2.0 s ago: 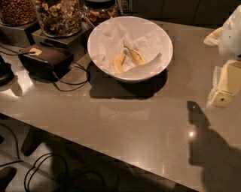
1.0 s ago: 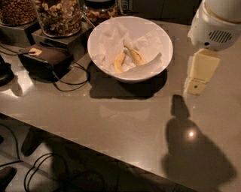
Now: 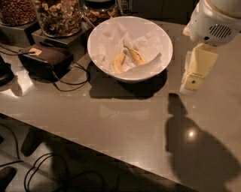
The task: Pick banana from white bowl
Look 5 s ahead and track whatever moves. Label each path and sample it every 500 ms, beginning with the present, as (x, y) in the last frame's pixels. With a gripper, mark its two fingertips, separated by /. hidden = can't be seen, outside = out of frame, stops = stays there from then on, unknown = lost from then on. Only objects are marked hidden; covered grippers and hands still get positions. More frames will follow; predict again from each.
robot gripper: (186, 93)/(185, 80) (162, 64)/(163, 55) (154, 58)/(158, 50) (145, 52)/(151, 45) (138, 45)/(147, 40) (138, 48)/(149, 41) (137, 53)/(152, 44) (136, 56)/(151, 47) (135, 58)/(152, 50) (133, 59)/(152, 53) (131, 59)/(150, 54)

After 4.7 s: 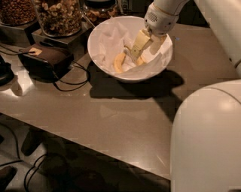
robot gripper: (133, 60)/(152, 54) (130, 59)/(149, 54) (127, 58)/(146, 54) (126, 57)/(145, 54) (128, 59)/(147, 56) (130, 60)/(148, 57) (131, 61)/(149, 59) (131, 64)/(148, 61) (130, 65)/(145, 61) (130, 66)/(143, 61) (135, 65)/(142, 61)

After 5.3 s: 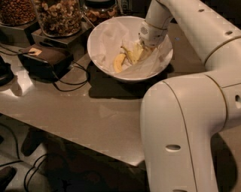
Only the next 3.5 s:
yellow banana with long stem: (133, 59) (134, 57) (142, 52) (148, 47) (150, 45) (156, 45) (162, 46) (173, 47)
robot gripper: (134, 63)/(140, 60) (136, 61)/(142, 58) (141, 56)/(149, 52) (147, 51)/(154, 47) (148, 47)/(156, 44) (154, 49)/(162, 45) (160, 50)/(168, 46) (171, 51)/(179, 47)

